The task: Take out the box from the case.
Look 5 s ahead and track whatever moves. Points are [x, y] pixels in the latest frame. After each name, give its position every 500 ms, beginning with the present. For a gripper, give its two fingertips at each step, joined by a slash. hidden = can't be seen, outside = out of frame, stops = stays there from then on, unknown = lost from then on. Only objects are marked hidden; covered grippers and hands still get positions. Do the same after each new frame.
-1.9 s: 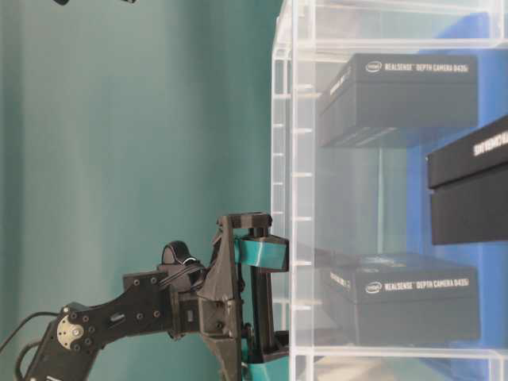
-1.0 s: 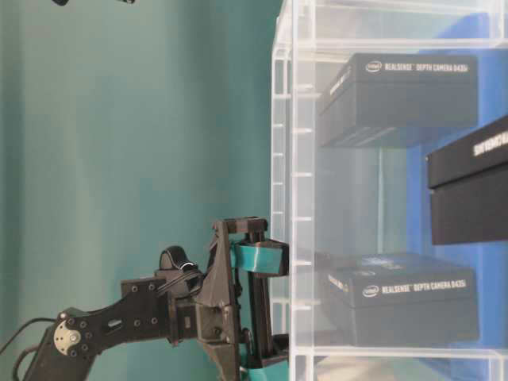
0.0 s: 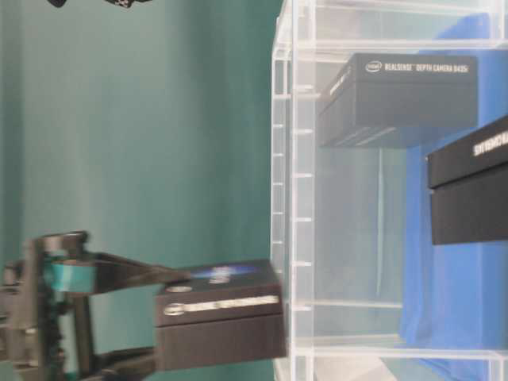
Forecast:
black RealSense camera box: [221, 315] [190, 315] [166, 314] [166, 314] [166, 314] [166, 314] [166, 314] [162, 335] [149, 370] [231, 377] [328, 379]
left gripper: [191, 276]/[189, 355] [164, 276]/[162, 356] [142, 275]/[141, 356] [142, 275]/[141, 356] [142, 275]/[141, 356] [142, 275]/[141, 356] [141, 275]/[141, 356] [135, 288]/[134, 376] [104, 338]/[103, 379] [181, 358]/[178, 379] [275, 373]/[271, 379]

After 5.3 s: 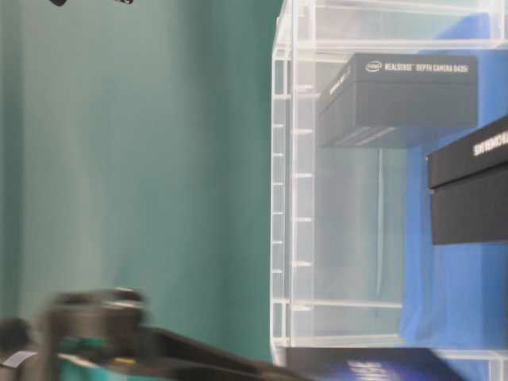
black RealSense camera box: [381, 379] [447, 376] [498, 373] stops
left gripper: [325, 379]/[321, 379] [427, 379]/[426, 379] [506, 379]/[506, 379] [506, 379]/[506, 379] [416, 366]/[414, 379] [269, 346]/[263, 379] [149, 344]/[144, 379] outside outside outside outside

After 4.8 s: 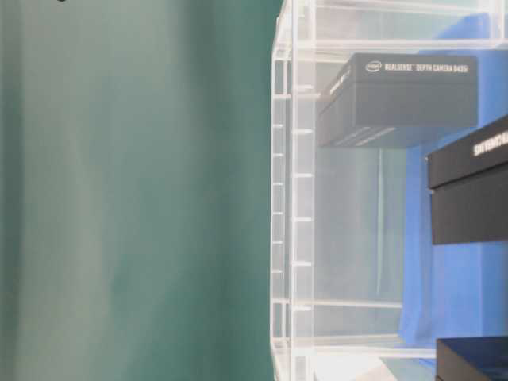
right gripper: outside outside outside [244, 102]/[256, 30] [248, 118]/[260, 45] [252, 134]/[263, 61] [256, 148]/[266, 73] [256, 147]/[265, 73] [257, 147]/[266, 73] [274, 145]/[281, 71] [317, 142]/[320, 65]

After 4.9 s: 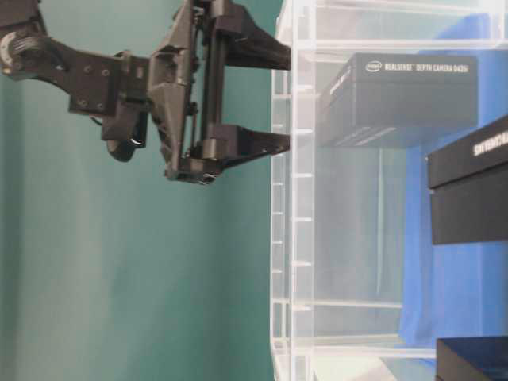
black RealSense camera box: [398, 101] [398, 101] [398, 101] [398, 98] [397, 97] [375, 95] [280, 88] [208, 85] [178, 83] stops
right gripper: [313, 141]/[317, 65] [334, 143]/[335, 67] [355, 146]/[354, 69] [357, 136]/[356, 75] [356, 135]/[354, 74] [333, 133]/[332, 71] [238, 128]/[242, 63] [170, 126]/[175, 59] [144, 125]/[149, 57] stops

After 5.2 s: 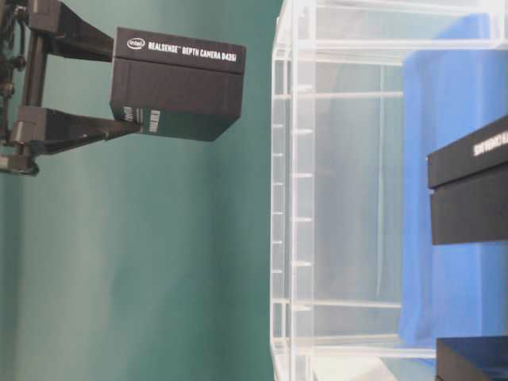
black RealSense camera box: [178, 84] [158, 59] [131, 20] [147, 10] [312, 10] [475, 6] [496, 3] stops
right gripper: [141, 127]/[146, 58] [117, 102]/[123, 32] [77, 48]/[83, 0] [87, 36]/[94, 0] [238, 40]/[245, 0] [429, 18]/[431, 0] [495, 0]/[495, 0] [500, 0]/[500, 0] [504, 0]/[504, 0] [506, 0]/[505, 0] [478, 3]/[477, 0]

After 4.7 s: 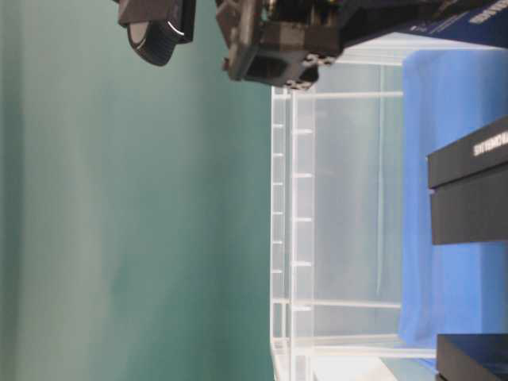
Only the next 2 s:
right gripper: [500, 0]/[498, 0] [460, 5]/[459, 0] [383, 30]/[383, 0] [183, 21]/[186, 0] [164, 10]/[167, 0]

